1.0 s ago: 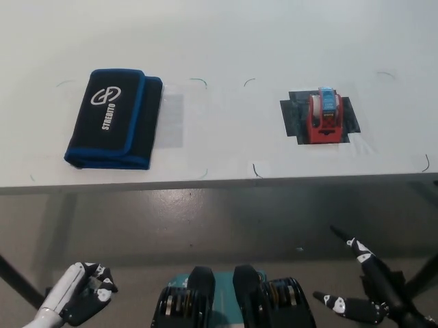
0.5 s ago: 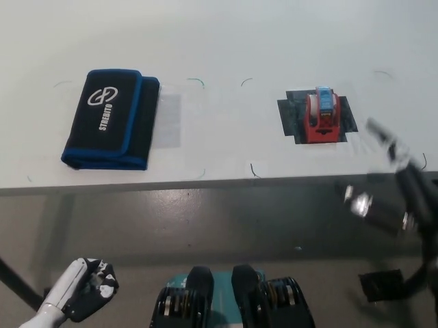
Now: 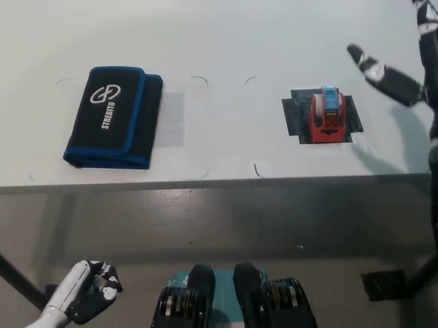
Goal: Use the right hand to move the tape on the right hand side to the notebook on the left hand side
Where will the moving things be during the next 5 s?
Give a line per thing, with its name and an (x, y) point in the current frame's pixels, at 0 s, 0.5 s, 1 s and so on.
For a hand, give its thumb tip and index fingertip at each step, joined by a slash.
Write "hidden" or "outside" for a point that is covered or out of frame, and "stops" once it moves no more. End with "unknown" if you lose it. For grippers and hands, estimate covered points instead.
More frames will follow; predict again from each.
red tape dispenser: (327, 115) (326, 115) (326, 115) (327, 118) (324, 120) (308, 120) (304, 120) (291, 120) (264, 120) (248, 123) (194, 133)
left robot hand: (121, 290)/(114, 269) (120, 293)/(114, 273) (120, 294)/(113, 273) (119, 290)/(112, 271) (119, 288)/(112, 269) (120, 286)/(113, 267) (121, 286)/(114, 266) (122, 284)/(116, 264) (124, 277)/(118, 260) (126, 280)/(121, 261) (128, 279)/(123, 260)
right robot hand: (349, 46)/(407, 0) (344, 27)/(393, 0) (326, 75)/(362, 50) (323, 93)/(354, 74) (319, 96)/(347, 79) (290, 106)/(322, 81) (282, 107)/(315, 82) (268, 109)/(305, 83) (231, 118)/(269, 87) (215, 119)/(252, 90) (162, 132)/(196, 100)

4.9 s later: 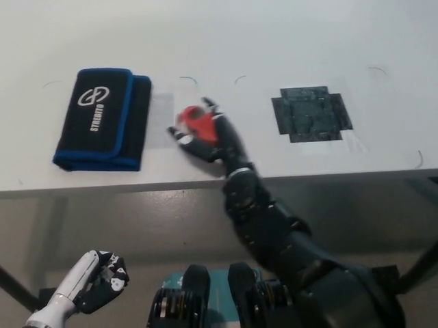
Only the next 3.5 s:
red tape dispenser: (201, 131) (168, 139) (171, 139) (174, 140) (173, 140) (169, 141) (175, 140) (175, 141)
left robot hand: (128, 279)/(123, 260) (129, 278)/(123, 259) (128, 278)/(122, 259) (127, 279)/(121, 259) (126, 281)/(120, 262) (121, 273)/(115, 255) (116, 276)/(109, 258) (115, 276)/(108, 257)
right robot hand: (169, 128)/(203, 98) (135, 144)/(167, 107) (135, 137)/(167, 96) (146, 120)/(180, 68) (222, 156)/(251, 96) (303, 238)/(334, 175) (313, 254)/(343, 195) (310, 259)/(337, 199)

